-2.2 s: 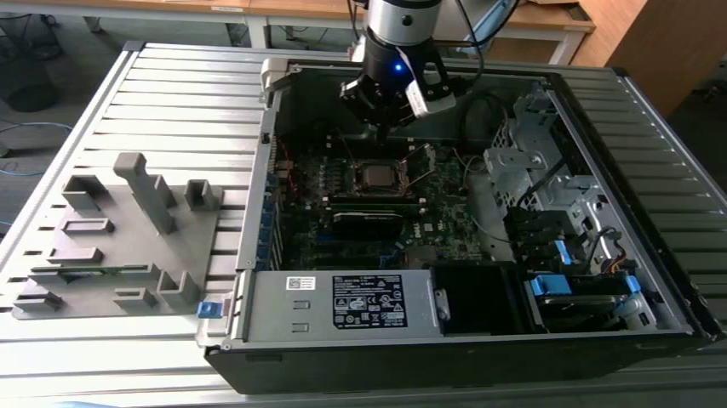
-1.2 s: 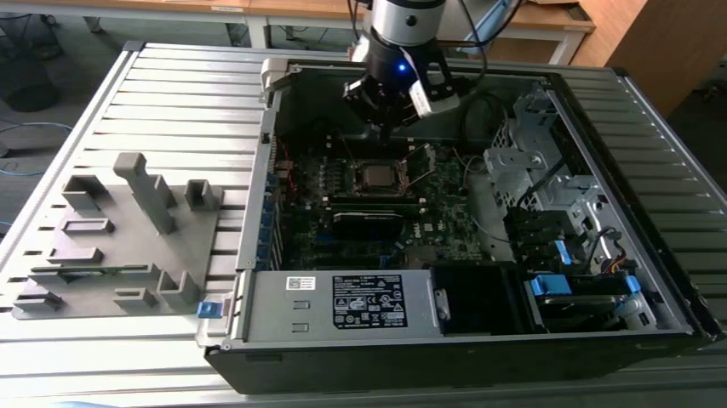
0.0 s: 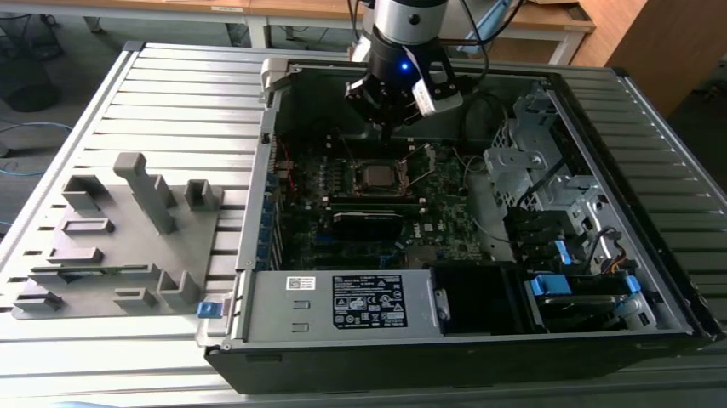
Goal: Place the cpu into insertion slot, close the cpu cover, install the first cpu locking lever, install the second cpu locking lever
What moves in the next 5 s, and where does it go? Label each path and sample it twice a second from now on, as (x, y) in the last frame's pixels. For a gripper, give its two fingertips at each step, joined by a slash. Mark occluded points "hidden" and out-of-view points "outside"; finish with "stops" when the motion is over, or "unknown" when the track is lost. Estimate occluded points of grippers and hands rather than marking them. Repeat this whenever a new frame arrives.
gripper: (387, 140)/(387, 140) (387, 139)/(387, 139) (387, 139)/(387, 139) (388, 139)/(388, 139) (391, 139)/(391, 139) (393, 139)/(393, 139) (393, 139)/(393, 139) (395, 139)/(395, 139) (398, 139)/(398, 139) (403, 139)/(403, 139) (408, 139)/(408, 139)

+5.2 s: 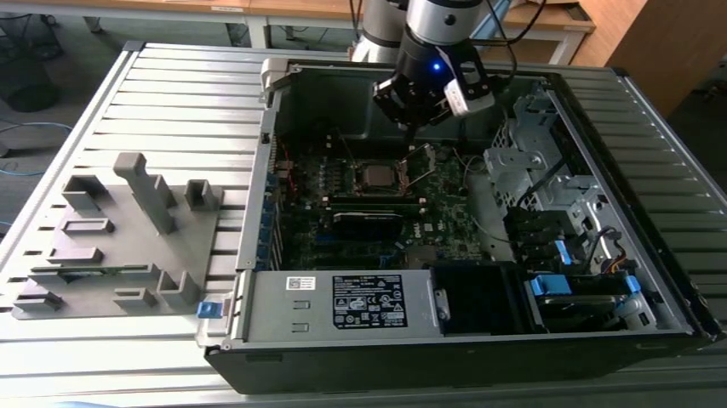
gripper: (410, 139)/(410, 139) (414, 139)/(413, 139) (414, 139)/(413, 139) (414, 139)/(414, 139) (415, 139)/(415, 139) (418, 139)/(417, 139) (420, 139)/(420, 139) (421, 139)/(421, 139) (426, 139)/(426, 139) stops

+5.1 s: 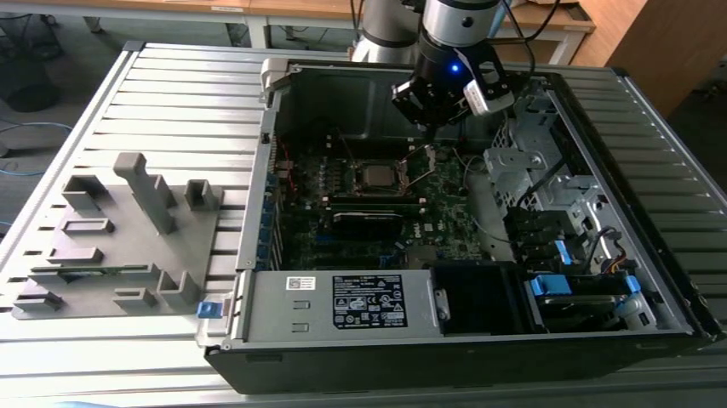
gripper: (429, 139)/(428, 139) (429, 139)/(429, 139) (432, 139)/(432, 139) (434, 139)/(434, 139) (435, 139)/(434, 139) (436, 139)/(436, 139) (436, 139)/(436, 139) (436, 139)/(436, 139) (438, 139)/(438, 139) stops

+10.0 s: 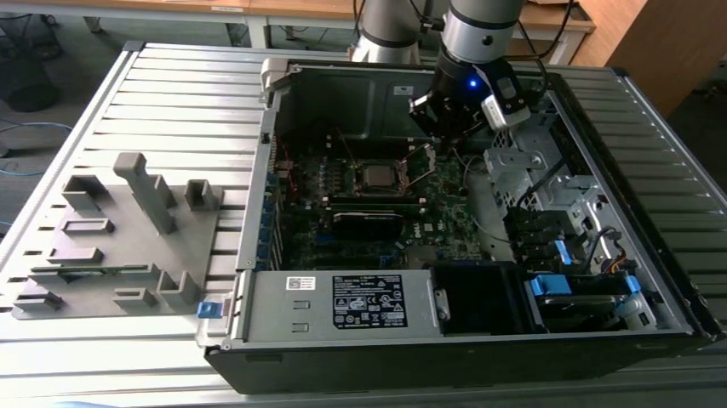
gripper: (442, 150)/(442, 150) (442, 150)/(441, 150) (438, 150)/(438, 150) (433, 150)/(433, 150) (430, 150)/(429, 150) (428, 150)/(427, 150) (427, 150)/(426, 150) stops

